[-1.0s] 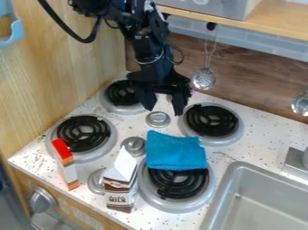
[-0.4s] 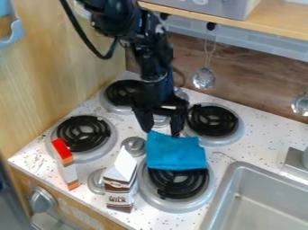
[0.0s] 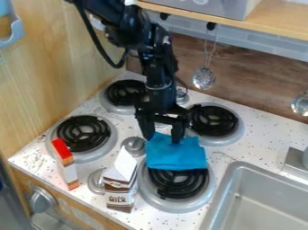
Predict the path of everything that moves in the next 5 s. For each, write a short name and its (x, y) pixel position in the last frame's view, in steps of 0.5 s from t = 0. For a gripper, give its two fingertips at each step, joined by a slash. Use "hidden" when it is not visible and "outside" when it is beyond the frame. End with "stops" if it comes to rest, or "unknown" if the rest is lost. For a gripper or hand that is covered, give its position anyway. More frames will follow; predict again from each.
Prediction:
blue cloth: (175, 152) (180, 150) (185, 148) (194, 148) (213, 158) (223, 163) (239, 150) (236, 140) (233, 130) (227, 133) (219, 145)
black robot gripper: (149, 140)/(176, 143) (157, 139)/(183, 144) (165, 139)/(190, 145) (176, 141)/(200, 149) (198, 151)/(222, 163) (211, 155)/(234, 169) (226, 143)/(250, 156) (222, 135)/(246, 145) (218, 126)/(242, 135) (211, 130)/(235, 139) (201, 141)/(227, 152)

